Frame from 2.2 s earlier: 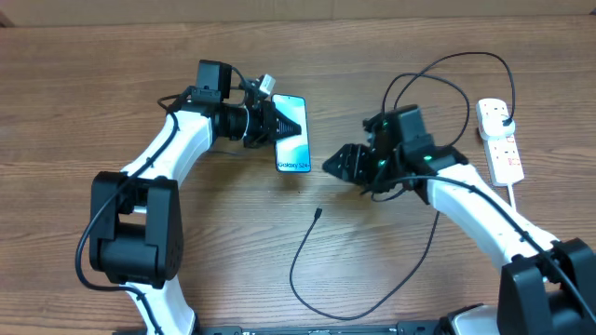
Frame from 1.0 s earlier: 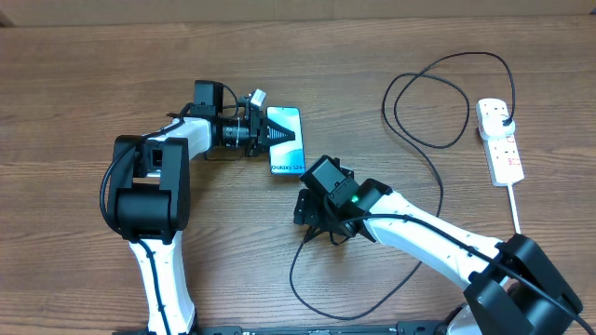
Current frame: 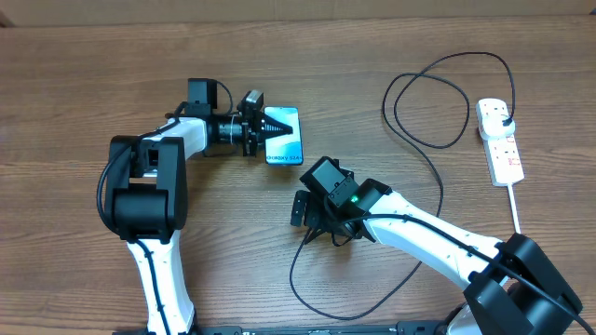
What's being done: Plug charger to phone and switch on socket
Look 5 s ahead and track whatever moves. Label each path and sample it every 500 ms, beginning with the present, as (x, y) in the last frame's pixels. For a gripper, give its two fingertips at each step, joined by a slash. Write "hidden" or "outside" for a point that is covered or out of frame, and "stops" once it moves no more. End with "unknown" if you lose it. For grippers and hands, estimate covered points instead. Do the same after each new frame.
Galaxy smartphone with blue screen: (283, 136) (282, 141) (281, 142) (281, 141) (281, 141) (282, 139) (283, 141) (283, 144) (273, 138) stops
black charging cable plug: (318, 213) (318, 213) (318, 213) (318, 214) (312, 220) (281, 219) (277, 201) (278, 201) (277, 193) (278, 178) (302, 201)
robot's left gripper: (291, 130)/(291, 130) (290, 138)/(290, 138) (289, 137)/(289, 137) (290, 137)/(290, 137) (291, 133)/(291, 133) (291, 135)/(291, 135) (291, 136)/(291, 136) (290, 138)/(290, 138) (282, 134)/(282, 134) stops
robot's right gripper: (296, 215)/(337, 223) (295, 211)/(336, 219) (303, 217)/(325, 224) (314, 222)/(320, 224) (310, 226)/(310, 226) (278, 229)/(278, 229) (281, 206)/(281, 206) (282, 217)/(283, 217) (278, 205)/(278, 205) (276, 178)/(276, 178) (317, 224)/(317, 224)

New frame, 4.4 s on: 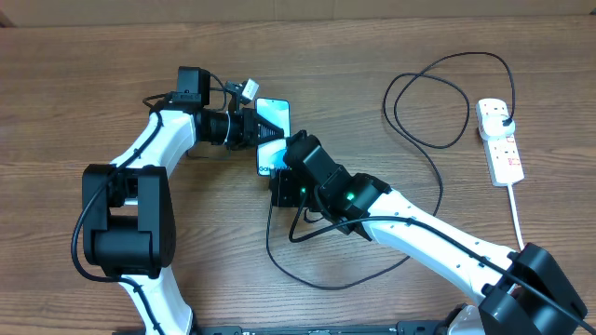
black charging cable plug: (273, 174) (297, 196) (322, 219) (326, 223) (325, 222) (312, 216) (296, 210) (279, 203) (272, 192) (273, 188) (274, 186)
robot's left gripper: (283, 133)/(283, 133) (280, 134)/(280, 133) (276, 135)/(276, 135) (276, 135)/(276, 135) (276, 135)/(276, 135) (275, 134)/(275, 134) (270, 128)/(270, 128) (271, 127)/(271, 127) (272, 125)/(273, 125) (274, 125)/(274, 124) (278, 126)/(278, 126)
robot's right gripper: (274, 183)/(274, 183) (311, 218)/(311, 218) (327, 230)/(335, 232) (324, 230)/(334, 232) (324, 227)/(326, 228) (319, 232)/(319, 232) (279, 228)/(279, 228) (281, 214)/(281, 214) (272, 203)/(272, 203) (275, 197)/(275, 197) (275, 197)/(275, 197)

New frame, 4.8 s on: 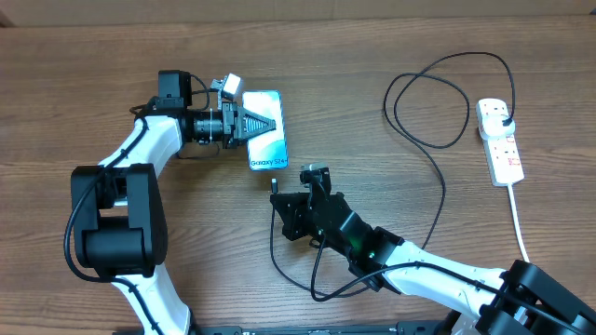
Galaxy smartphone with blue screen: (265, 130) (269, 131) (273, 132) (276, 133) stops
robot's left gripper: (274, 125)/(274, 124) (285, 128)/(285, 128) stops

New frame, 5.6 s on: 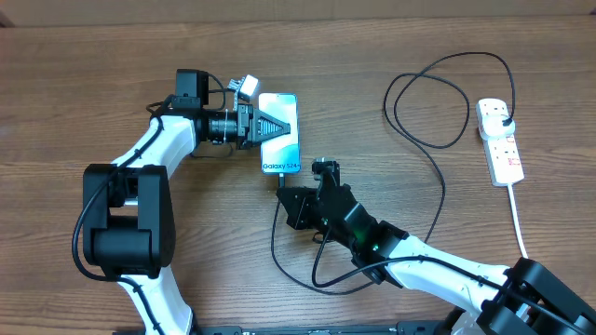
Galaxy smartphone with blue screen: (279, 133) (279, 132) (278, 130) (276, 128) (275, 126) (273, 122) (274, 120) (278, 118) (298, 114) (303, 111) (286, 121)
black charging cable plug: (281, 180) (281, 178) (281, 175) (279, 173) (278, 171) (277, 168) (277, 165) (281, 163) (297, 153) (299, 151) (286, 159)
robot's left gripper: (289, 129)/(289, 128) (289, 128)/(289, 128) (288, 126)/(288, 126) (286, 124)/(286, 124) (286, 123)/(286, 123) (283, 119)/(283, 119) (284, 117)/(284, 117) (284, 116)/(284, 116) (297, 133)/(299, 130) (297, 132)/(298, 131) (282, 142)/(282, 141)
robot's right gripper: (282, 190)/(282, 190) (279, 189)/(279, 189) (281, 184)/(281, 184) (280, 182)/(280, 182) (279, 180)/(279, 180) (277, 175)/(277, 175) (278, 173)/(278, 173) (276, 172)/(279, 172) (276, 158)/(314, 159) (278, 170)/(316, 170) (304, 172)/(343, 177)

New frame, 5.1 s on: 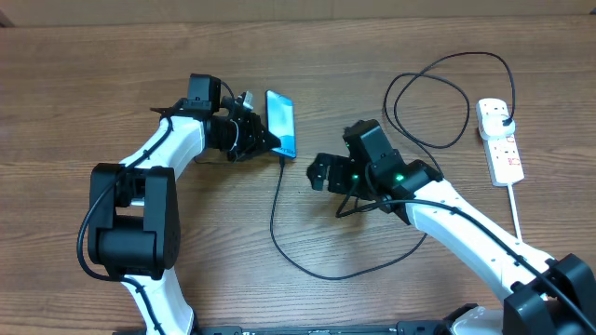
Galaxy smartphone with blue screen: (281, 124) (269, 124) (264, 127) stops
robot's left gripper: (277, 144)/(278, 143) (266, 147)/(269, 145) (252, 150)/(260, 146) (254, 151)/(259, 148) (246, 147)/(247, 147) (241, 149)/(246, 146) (247, 147)/(248, 147) stops
robot's right gripper: (313, 173)/(353, 180) (321, 176)/(361, 183) (321, 176)/(362, 183) (321, 175)/(362, 183) (321, 176)/(362, 183) (320, 174)/(361, 182) (356, 167)/(362, 169) (464, 161)/(467, 165) (507, 143)/(537, 179) (510, 162)/(548, 191) (541, 121)/(584, 152)

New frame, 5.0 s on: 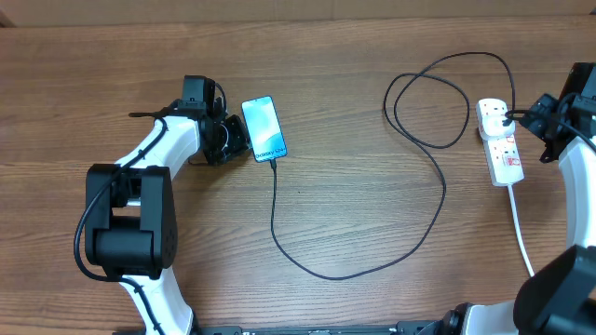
robot's right gripper: (541, 121)/(584, 152) (521, 141)/(559, 171) (520, 146)/(554, 177) (514, 146)/(548, 176) (512, 144)/(544, 173) (513, 140)/(545, 169) (512, 141)/(544, 170) (508, 142)/(538, 172) (506, 144)/(536, 175) (525, 149)/(561, 179) (520, 143)/(554, 172)

